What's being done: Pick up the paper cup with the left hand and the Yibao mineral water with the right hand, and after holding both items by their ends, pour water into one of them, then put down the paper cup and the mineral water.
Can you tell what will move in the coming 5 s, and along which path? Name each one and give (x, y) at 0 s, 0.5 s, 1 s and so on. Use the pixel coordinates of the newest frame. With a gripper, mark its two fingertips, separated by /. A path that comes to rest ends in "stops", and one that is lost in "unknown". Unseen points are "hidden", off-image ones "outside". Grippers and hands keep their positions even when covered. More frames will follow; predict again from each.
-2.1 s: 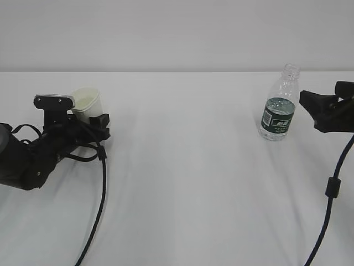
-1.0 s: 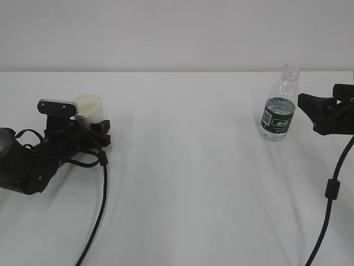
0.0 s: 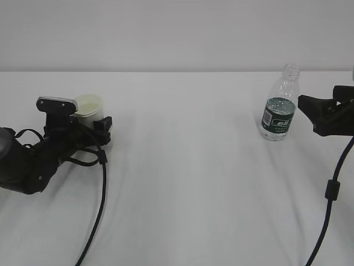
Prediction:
robot's left gripper: (86, 118)/(108, 121) (81, 123)/(104, 126) (78, 124)/(102, 127) (76, 119)/(99, 122) (72, 122)/(96, 125) (69, 125)/(93, 128) (67, 115)/(91, 118) (64, 106)/(88, 110) (54, 87)/(79, 92) (38, 66)/(66, 71) (27, 52)/(56, 57)
robot's right gripper: (302, 102)/(332, 93) (302, 103)/(332, 93) (301, 103)/(331, 94) (301, 103)/(331, 94) (301, 103)/(331, 94) (301, 103)/(331, 94) (302, 102)/(332, 94) (307, 99)/(338, 92) (309, 95)/(340, 90) (311, 83)/(342, 78) (322, 72)/outside

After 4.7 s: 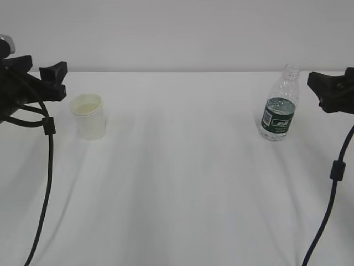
robot's left gripper: (34, 59)/(63, 64) (22, 45)/(52, 51) (6, 24)/(37, 31) outside/(21, 15) outside/(8, 5) outside outside outside outside outside outside
robot's right gripper: (313, 79)/(345, 74) (327, 68)/outside (339, 63)/outside (353, 55)/outside outside outside outside outside outside outside outside

